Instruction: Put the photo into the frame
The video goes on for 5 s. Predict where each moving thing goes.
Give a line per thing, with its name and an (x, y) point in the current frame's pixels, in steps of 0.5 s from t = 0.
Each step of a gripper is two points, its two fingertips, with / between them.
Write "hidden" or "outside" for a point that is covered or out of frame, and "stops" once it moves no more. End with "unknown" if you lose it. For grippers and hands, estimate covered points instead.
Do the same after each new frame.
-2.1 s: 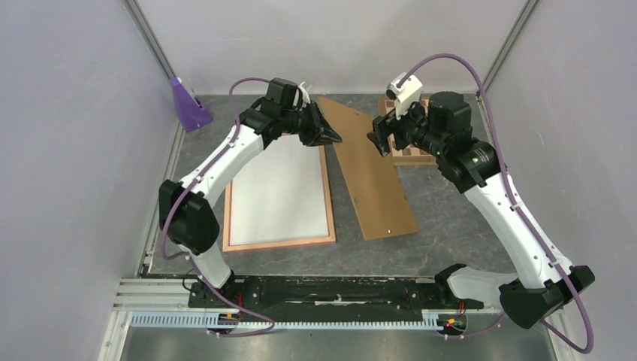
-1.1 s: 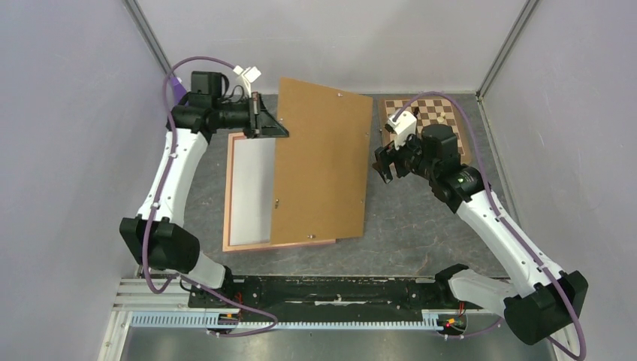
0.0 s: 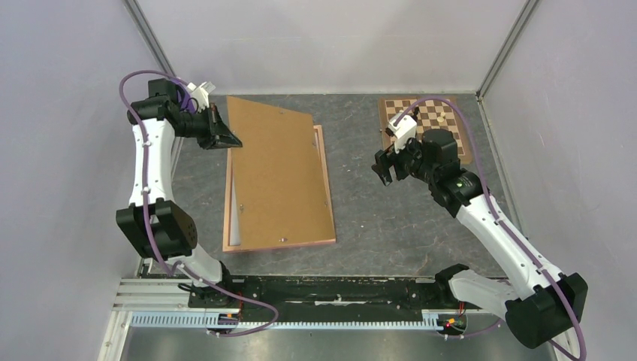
brown backing board: (279, 177) (277, 184) (277, 184) (276, 184) (275, 182) (275, 177) (277, 177) (282, 179) (286, 181) stops
wooden picture frame: (278, 187) (278, 187) (278, 187) (278, 187) (278, 187) (278, 187) (281, 186) (286, 186) (290, 187) stops
robot's left gripper: (241, 144)/(241, 144) (238, 154)/(238, 154) (238, 154)/(238, 154) (238, 154)/(238, 154) (237, 152)/(237, 152) (236, 148)/(236, 148) (239, 149)/(239, 149) (242, 156)/(242, 156) (245, 162)/(245, 162) (247, 167)/(247, 167) (248, 169)/(248, 169)
robot's right gripper: (372, 166)/(392, 149) (372, 167)/(391, 151) (370, 168)/(389, 152) (369, 169)/(388, 153) (369, 169)/(388, 154) (369, 170)/(387, 154) (368, 170)/(386, 155) (366, 185)/(382, 170) (350, 203)/(364, 188) (343, 207)/(353, 196) (344, 199)/(348, 196)

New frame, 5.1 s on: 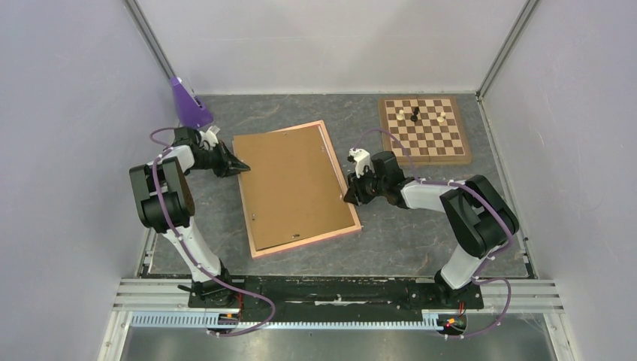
brown backing board: (291, 184) (291, 185) (292, 186) (291, 188) (289, 191) (292, 194) (296, 196) (303, 199) (315, 196) stops
wooden picture frame: (292, 187) (292, 187) (292, 187) (291, 188) (289, 191) (292, 194) (296, 196) (303, 199) (315, 196) stops
robot's left gripper: (249, 169)/(249, 169) (251, 168)/(251, 168) (250, 170)/(251, 170) (246, 175)/(253, 170) (239, 180)/(254, 172) (228, 176)/(246, 169) (224, 178)/(240, 173) (242, 183)/(254, 182) (258, 173)/(269, 173) (265, 169)/(276, 170) (266, 169)/(276, 170)
robot's right gripper: (344, 199)/(348, 196) (344, 199)/(348, 196) (344, 198)/(348, 195) (344, 198)/(348, 195) (342, 200)/(346, 197) (342, 200)/(346, 197) (345, 202)/(349, 199) (357, 207)/(360, 204) (364, 213)/(370, 207) (362, 213)/(373, 204) (363, 209)/(373, 201)

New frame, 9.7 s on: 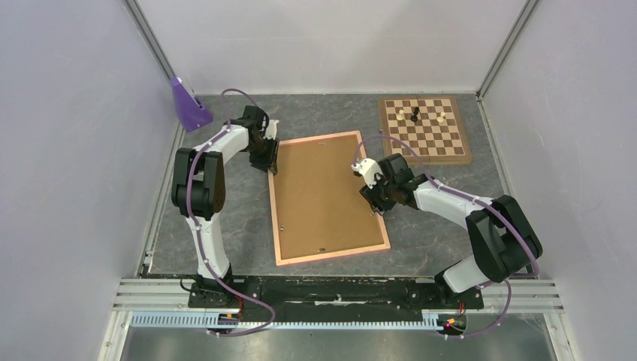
robot's right gripper: (373, 208)/(380, 199) (374, 209)/(380, 200) (373, 210)/(379, 201) (372, 212)/(378, 202) (371, 214)/(376, 203) (373, 208)/(382, 195) (371, 177)/(386, 161) (375, 170)/(394, 156) (372, 160)/(393, 146) (370, 159)/(390, 146) (362, 150)/(380, 138)

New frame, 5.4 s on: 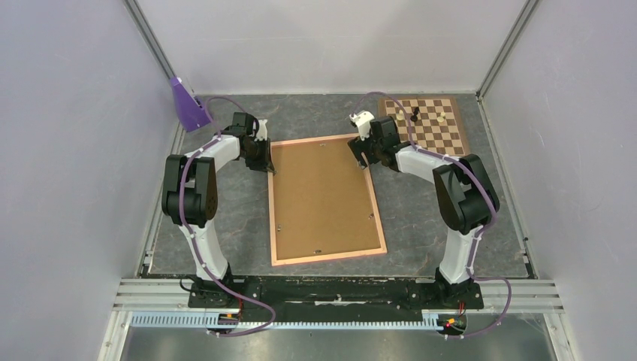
robot's right gripper: (360, 159)/(377, 147) (356, 161)/(373, 150) (357, 159)/(372, 148) (360, 158)/(375, 148) (363, 163)/(376, 152) (364, 166)/(374, 155) (365, 165)/(377, 149) (364, 163)/(373, 146) (363, 176)/(361, 156) (369, 184)/(360, 167) (368, 186)/(358, 170)

